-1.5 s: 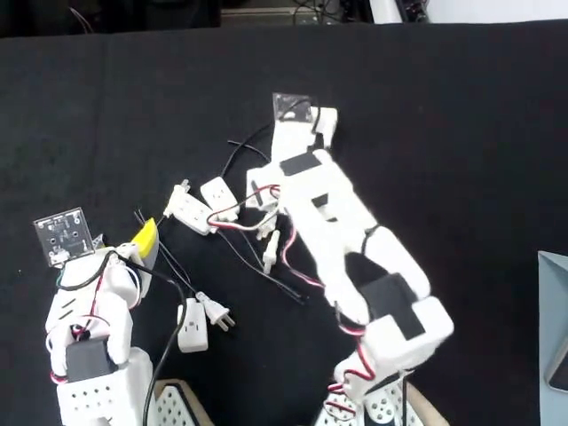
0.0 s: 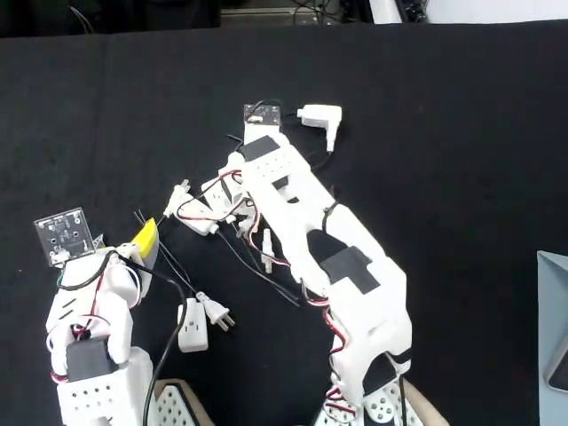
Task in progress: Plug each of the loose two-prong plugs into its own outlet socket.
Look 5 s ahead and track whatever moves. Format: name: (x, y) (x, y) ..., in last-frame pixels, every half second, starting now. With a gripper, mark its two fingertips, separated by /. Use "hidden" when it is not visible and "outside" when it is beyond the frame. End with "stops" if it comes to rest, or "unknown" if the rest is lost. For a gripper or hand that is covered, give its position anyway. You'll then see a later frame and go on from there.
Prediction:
white two-prong plug with black cord: (248, 222) (248, 223) (248, 224) (248, 226) (248, 227) (256, 220) (282, 228) (312, 240) (325, 251) (327, 262) (328, 266)
white two-prong plug with black cord: (267, 250) (262, 250) (256, 249) (254, 250) (264, 257) stops
right gripper: (240, 218)/(264, 217) (241, 220)/(262, 219) (242, 222)/(259, 221) (243, 223)/(257, 221) (241, 222)/(255, 219) (250, 217)/(263, 213) (274, 225)/(289, 221) (303, 237)/(319, 233) (316, 249)/(333, 243) (319, 260)/(337, 252) (319, 264)/(339, 256)

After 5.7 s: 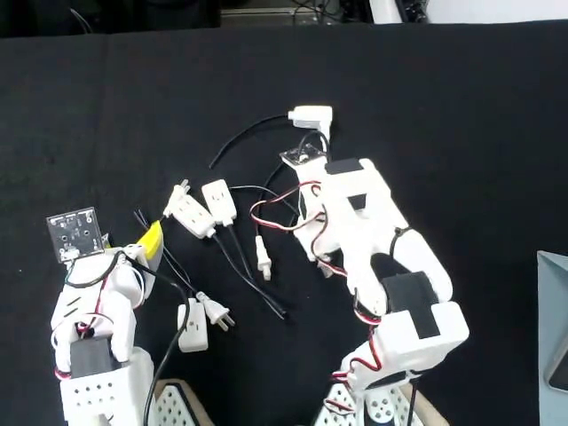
white two-prong plug with black cord: (323, 262) (288, 251) (253, 240) (233, 236) (234, 243) (232, 245) (234, 247) (236, 249) (241, 255) (258, 240) (263, 235)
left gripper: (159, 220)/(108, 233) (169, 216)/(119, 226) (180, 213)/(129, 218) (195, 216)/(144, 216) (218, 231)/(166, 223) (217, 220)/(165, 211) (220, 220)/(172, 211) (226, 225)/(182, 215) (234, 230)/(189, 219) (189, 237)/(140, 234) (185, 230)/(135, 232)
right gripper: (317, 261)/(330, 254) (280, 252)/(294, 244) (244, 244)/(258, 234) (223, 242)/(237, 231) (226, 250)/(239, 239) (225, 253)/(238, 241) (226, 254)/(239, 243) (228, 255)/(241, 245) (229, 258)/(243, 248) (247, 243)/(262, 234) (252, 238)/(268, 230)

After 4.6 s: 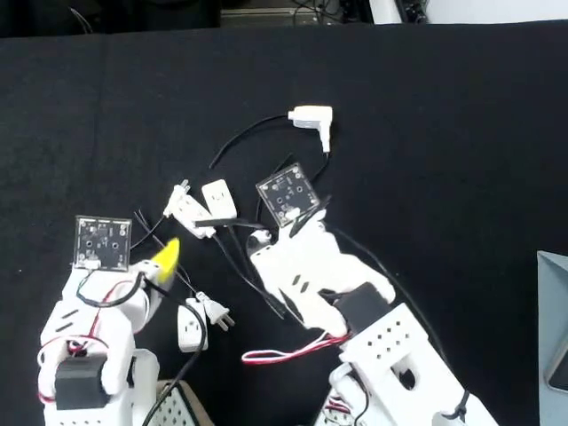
white outlet socket with black cord: (194, 217) (194, 217) (193, 217) (193, 219) (189, 224) (186, 226) (184, 222) (181, 220) stops
left gripper: (177, 239)/(127, 238) (186, 228)/(138, 231) (193, 181)/(148, 211) (203, 183)/(162, 224) (196, 186)/(161, 232) (192, 190)/(161, 235) (201, 195)/(169, 232) (193, 206)/(168, 223) (186, 187)/(157, 218) (179, 169)/(146, 214) (195, 211)/(166, 239)

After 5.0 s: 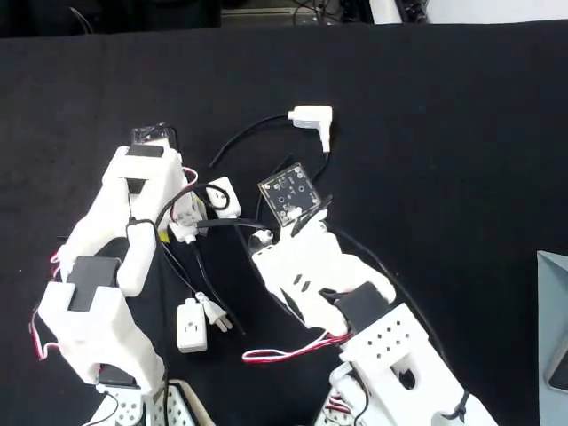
white two-prong plug with black cord: (264, 235) (264, 236) (264, 237) (264, 238) (264, 238) (264, 236) (246, 236) (224, 235) (209, 237) (203, 236) (201, 235)
white outlet socket with black cord: (179, 219) (173, 209) (166, 199) (160, 188) (181, 233) (195, 250) stops
left gripper: (195, 211)/(166, 239) (191, 199)/(163, 221) (186, 188)/(159, 204) (182, 176)/(156, 186) (193, 241)/(173, 225) (199, 263)/(180, 239) (173, 247)/(149, 231) (142, 226)/(111, 222) stops
right gripper: (252, 238)/(268, 230) (252, 239)/(268, 231) (253, 240)/(269, 232) (253, 241)/(269, 233) (253, 241)/(269, 233) (253, 239)/(269, 231) (235, 239)/(250, 230) (213, 240)/(226, 229) (199, 241)/(213, 230) (194, 240)/(208, 229) (193, 240)/(207, 229)

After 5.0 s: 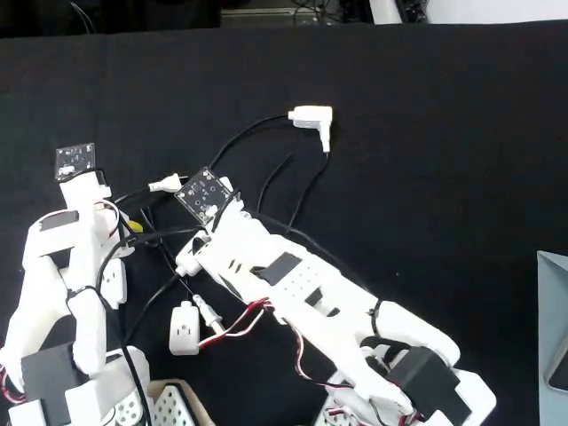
white two-prong plug with black cord: (201, 235) (200, 233) (204, 231) (206, 228) (228, 197) (268, 149) (286, 139) (304, 130) (311, 126) stops
white outlet socket with black cord: (194, 253) (194, 253) (196, 252) (197, 252) (215, 218) (248, 165) (270, 157) (292, 149) (301, 146) stops
right gripper: (193, 240)/(207, 229) (192, 237)/(205, 226) (196, 237)/(209, 226) (198, 236)/(211, 224) (220, 203)/(234, 193) (259, 154)/(276, 146) (276, 145)/(294, 138) (294, 136)/(313, 131) (279, 179)/(303, 173) (250, 242)/(279, 233) (253, 257)/(276, 246)

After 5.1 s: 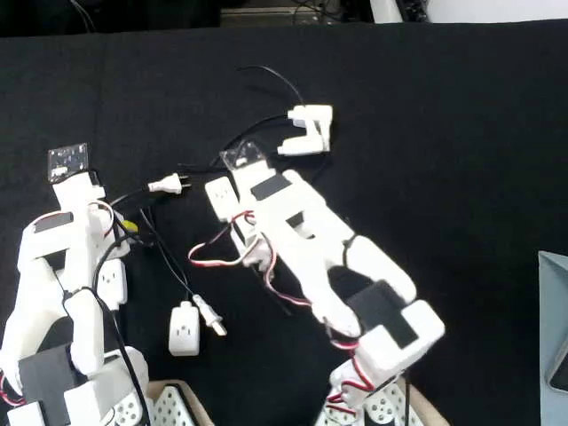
white two-prong plug with black cord: (264, 257) (247, 238) (231, 219) (225, 227) (223, 241) (239, 226) (254, 211) (267, 200) stops
white outlet socket with black cord: (224, 199) (224, 199) (224, 199) (224, 199) (224, 199) (224, 199) (224, 199) (222, 198) (213, 193) (205, 188) (197, 186)
left gripper: (138, 229)/(105, 225) (136, 225)/(104, 224) (135, 222)/(102, 222) (162, 203)/(122, 205) (195, 181)/(146, 185) (202, 188)/(154, 192) (208, 196)/(162, 200) (213, 200)/(170, 204) (214, 190)/(176, 194) (214, 181)/(182, 184) (214, 177)/(187, 176)
right gripper: (254, 261)/(275, 249) (239, 243)/(257, 232) (224, 225)/(239, 215) (219, 234)/(233, 224) (216, 249)/(230, 239) (231, 234)/(246, 224) (247, 218)/(262, 209) (259, 206)/(275, 197) stops

